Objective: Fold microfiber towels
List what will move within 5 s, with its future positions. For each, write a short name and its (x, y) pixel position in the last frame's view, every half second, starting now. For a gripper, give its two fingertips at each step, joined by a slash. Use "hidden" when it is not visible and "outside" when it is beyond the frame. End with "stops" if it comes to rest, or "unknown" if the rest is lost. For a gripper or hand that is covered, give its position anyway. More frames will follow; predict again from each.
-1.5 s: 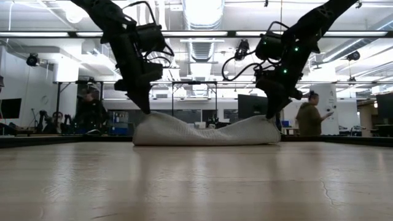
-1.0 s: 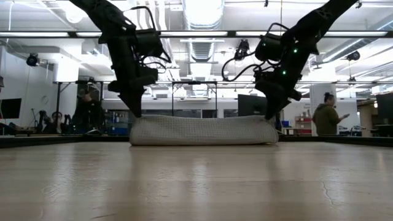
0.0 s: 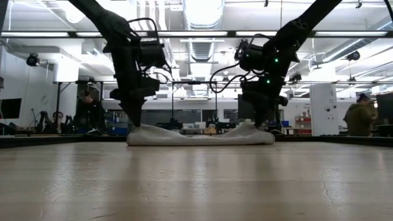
robot's right gripper: (257, 127)/(257, 127) (259, 128)/(259, 128) (259, 129)/(261, 128) (257, 128)/(260, 127) (246, 115)/(249, 115) (247, 124)/(249, 124) (248, 127)/(250, 128) (252, 135)/(254, 135) (259, 143)/(261, 143) stops

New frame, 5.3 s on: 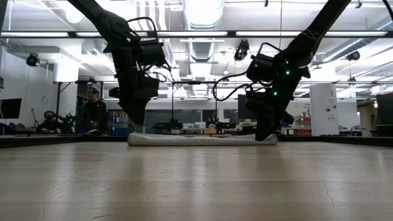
robot's left gripper: (136, 121)/(140, 123) (142, 123)/(145, 122) (140, 123)/(146, 122) (136, 124)/(146, 122) (128, 124)/(137, 124) (131, 137)/(141, 136) (125, 143)/(135, 142) (124, 145)/(134, 143) (124, 144)/(134, 143) (141, 123)/(150, 122) (133, 124)/(142, 123)
robot's right gripper: (256, 141)/(259, 142) (250, 136)/(252, 136) (243, 111)/(246, 112) (241, 90)/(244, 91) (246, 98)/(248, 99) (246, 97)/(248, 99) (245, 97)/(247, 98) (245, 98)/(247, 99) (245, 101)/(247, 102) (246, 129)/(248, 129) (242, 125)/(244, 126)

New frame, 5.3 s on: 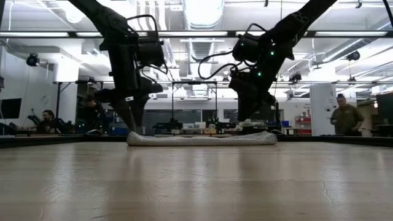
robot's left gripper: (130, 125)/(138, 124) (144, 122)/(152, 120) (143, 128)/(151, 126) (139, 141)/(148, 140) (139, 142)/(147, 141) (139, 142)/(147, 141) (139, 142)/(148, 141) (139, 143)/(148, 141) (139, 143)/(147, 142) (128, 144)/(135, 144) (126, 142)/(134, 141)
robot's right gripper: (239, 120)/(241, 120) (239, 120)/(241, 121) (241, 122)/(243, 122) (242, 124)/(244, 124) (246, 129)/(248, 129) (245, 130)/(247, 130) (252, 140)/(254, 140) (258, 146)/(260, 146) (258, 146)/(260, 146) (269, 142)/(271, 143) (277, 136)/(279, 137)

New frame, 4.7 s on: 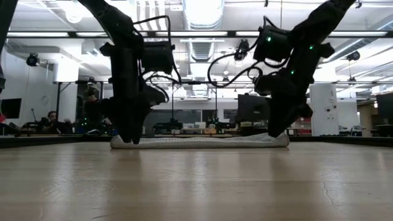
light grey waffle towel: (200, 142) (199, 142) (199, 142) (199, 142) (199, 142) (199, 142) (200, 143) (201, 143) (210, 143) stops
robot's left gripper: (128, 142)/(135, 141) (127, 140)/(134, 141) (139, 130)/(147, 130) (145, 125)/(154, 125) (145, 125)/(154, 125) (141, 126)/(149, 126) (138, 126)/(146, 127) (128, 127)/(137, 127) (125, 125)/(133, 125) (119, 122)/(129, 123) (112, 124)/(122, 126)
robot's right gripper: (271, 136)/(273, 137) (269, 126)/(272, 127) (262, 122)/(264, 123) (260, 123)/(263, 124) (259, 151)/(262, 151) (267, 138)/(270, 139) (276, 148)/(279, 148) (283, 149)/(286, 150) (280, 131)/(282, 132) (268, 99)/(271, 101) (268, 99)/(270, 101)

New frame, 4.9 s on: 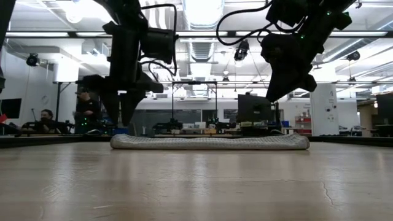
light grey waffle towel: (210, 143) (211, 143) (213, 143) (214, 143) (214, 143) (214, 143) (223, 143) (231, 142) (235, 140) (241, 138) (244, 138)
robot's left gripper: (115, 122)/(125, 124) (116, 139)/(127, 140) (113, 146)/(124, 146) (122, 146)/(127, 145) (125, 145)/(129, 145) (127, 145)/(128, 145) (132, 143)/(133, 143) (149, 130)/(149, 129) (169, 112)/(170, 112) (192, 101)/(192, 101) (203, 99)/(204, 99)
robot's right gripper: (268, 99)/(271, 101) (267, 98)/(270, 100) (267, 98)/(270, 100) (267, 98)/(270, 100) (268, 98)/(270, 100) (268, 98)/(270, 100) (268, 98)/(270, 100) (267, 98)/(269, 100) (258, 65)/(260, 68) (251, 30)/(252, 33) (251, 30)/(252, 33)

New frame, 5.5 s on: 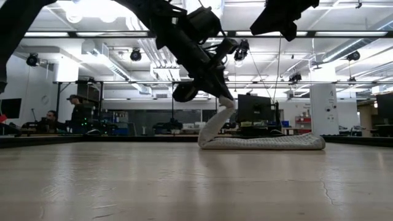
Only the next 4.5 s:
light grey waffle towel: (252, 137) (253, 137) (253, 136) (253, 136) (253, 136) (253, 136) (253, 136) (252, 136) (239, 135) (225, 134)
robot's left gripper: (227, 99)/(227, 99) (239, 93)/(240, 92) (231, 100)/(232, 100) (231, 100)/(232, 100) (231, 100)/(232, 100) (231, 100)/(232, 100) (232, 100)/(232, 99) (232, 100)/(232, 99) (230, 101)/(231, 100) (225, 104)/(225, 104)
robot's right gripper: (251, 30)/(252, 33) (252, 32)/(253, 35) (277, 77)/(279, 79) (293, 110)/(296, 112) (302, 122)/(305, 124) (310, 135)/(313, 137) (318, 149)/(321, 151) (309, 142)/(312, 145) (294, 149)/(297, 152) (267, 151)/(270, 153)

